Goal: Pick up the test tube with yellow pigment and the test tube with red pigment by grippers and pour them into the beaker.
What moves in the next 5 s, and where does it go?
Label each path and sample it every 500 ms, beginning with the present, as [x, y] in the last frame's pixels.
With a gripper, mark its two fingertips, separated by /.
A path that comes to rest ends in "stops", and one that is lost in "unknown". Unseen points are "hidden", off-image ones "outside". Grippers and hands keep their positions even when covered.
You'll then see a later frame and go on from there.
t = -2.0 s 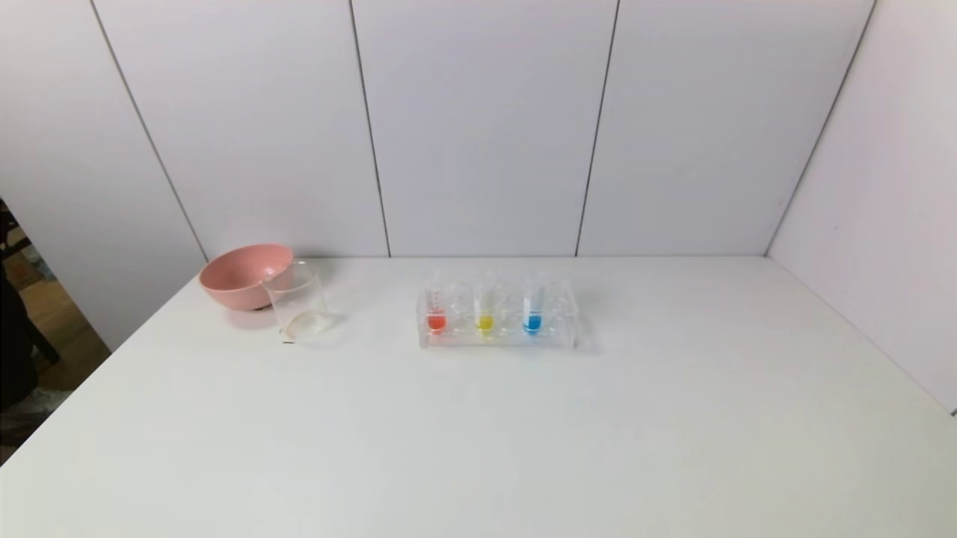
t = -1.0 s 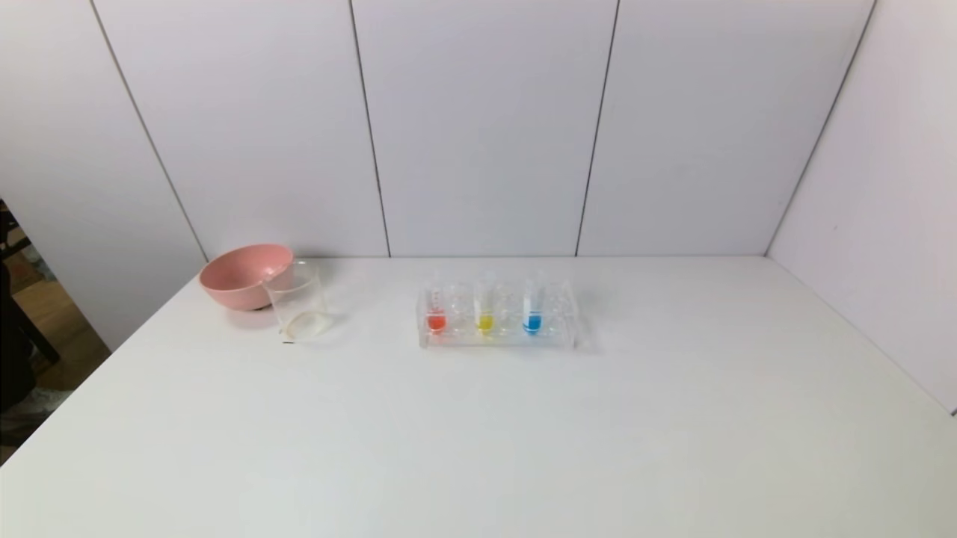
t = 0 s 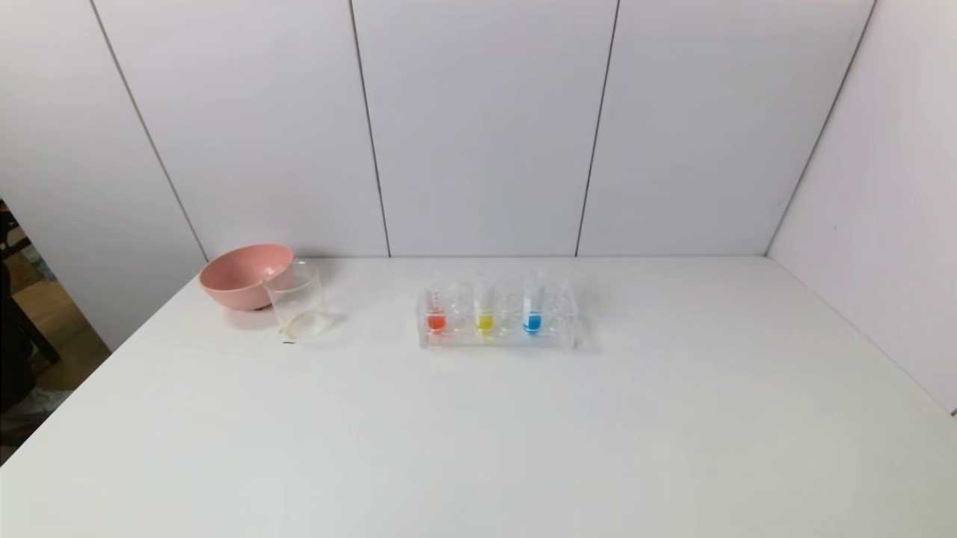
robot's left gripper: outside outside outside/[65, 377] [131, 273]/[211, 287] [263, 230]/[333, 240] [325, 238]/[389, 250] [349, 251]/[410, 263] [368, 261]/[431, 275] [385, 275]/[450, 288] [392, 277]/[458, 287] [397, 282]/[462, 290]

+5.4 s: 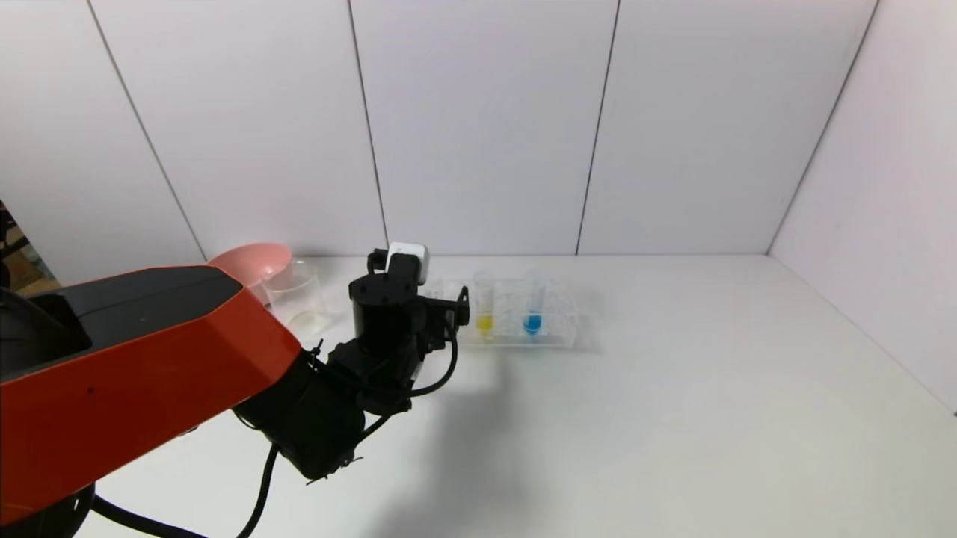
test tube with red pigment: [435, 305] [435, 305] [435, 305] [435, 305] [435, 305] [434, 302] [432, 295] [427, 284] [417, 269] [406, 254] [376, 232]
robot's left gripper: [398, 284]/[462, 291] [398, 287]/[460, 293] [403, 291]/[455, 297] [424, 296]/[439, 297] [424, 295]/[438, 297] [423, 294]/[438, 295] [422, 285]/[437, 287] [417, 274]/[433, 276] [413, 260]/[428, 262] [402, 244]/[419, 245] [374, 225]/[392, 227]

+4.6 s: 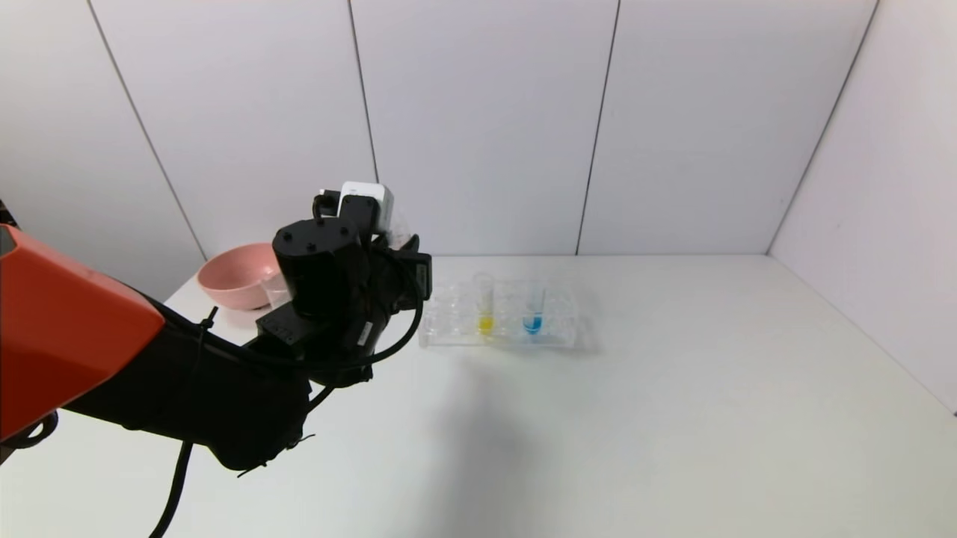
test tube with red pigment: [404, 251] [366, 227] [292, 202] [205, 199] [163, 210] [159, 228] [179, 242] [197, 249] [212, 248] [225, 246] [231, 245]
robot's left gripper: [397, 240]/[415, 241] [360, 217]/[378, 219] [284, 191]/[304, 192] [210, 191]/[231, 192] [153, 198]/[174, 198] [152, 222]/[173, 223] [175, 244]/[194, 245] [197, 242]/[213, 244] [210, 241]/[225, 244] [218, 238]/[231, 243] [232, 237]/[244, 243]

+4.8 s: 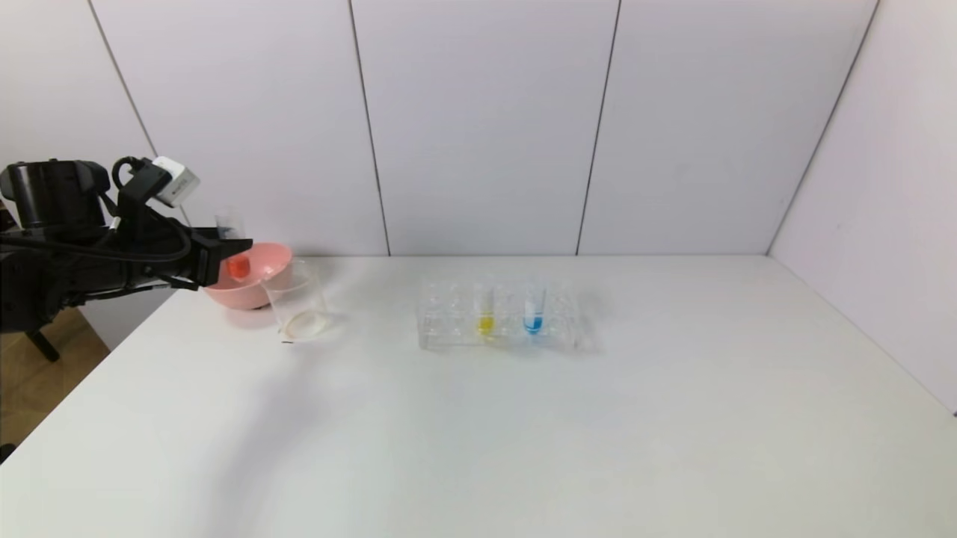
test tube with red pigment: [233, 245] [228, 246] [222, 246] [212, 248] [206, 245] [202, 252] [202, 266] [202, 274] [204, 275] stops
robot's left gripper: [232, 236]/[245, 242] [228, 238]/[240, 244] [222, 237]/[234, 245] [210, 239]/[221, 247] [206, 237]/[217, 247] [203, 243]/[212, 255] [205, 257]/[213, 269] [205, 265]/[211, 277] [206, 258]/[211, 271] [216, 263]/[219, 276] [217, 269]/[219, 283]

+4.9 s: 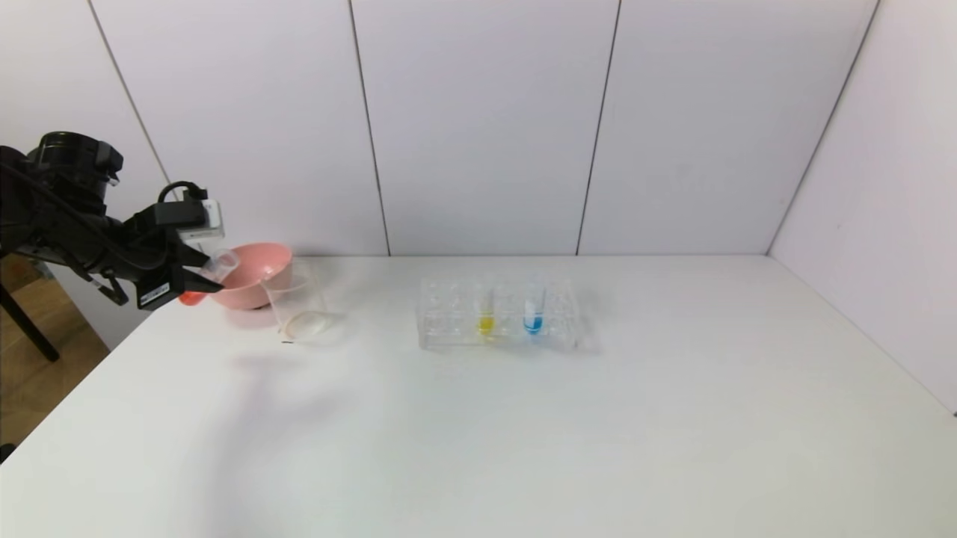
test tube with red pigment: [208, 278] [215, 279] [222, 281] [224, 278] [226, 275] stops
robot's left gripper: [214, 270]/[217, 284] [229, 268]/[231, 282] [230, 273]/[232, 286] [226, 269]/[227, 282] [233, 261]/[234, 275] [236, 262]/[236, 276] [234, 263]/[234, 277] [236, 263]/[235, 277] [229, 272]/[228, 287] [231, 269]/[229, 283] [235, 267]/[234, 282]

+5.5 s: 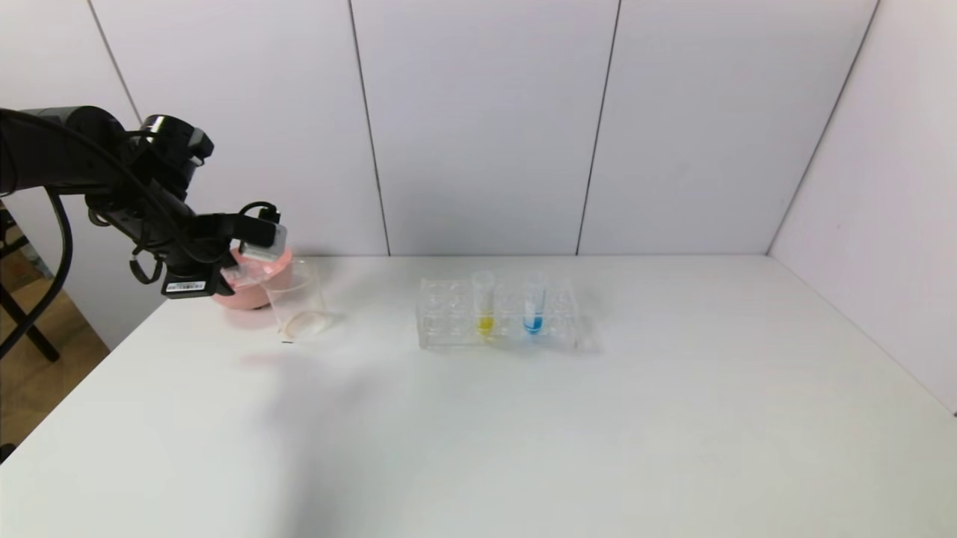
test tube with red pigment: [236, 275] [237, 276] [237, 276] [239, 276] [244, 274] [250, 272] [254, 272] stops

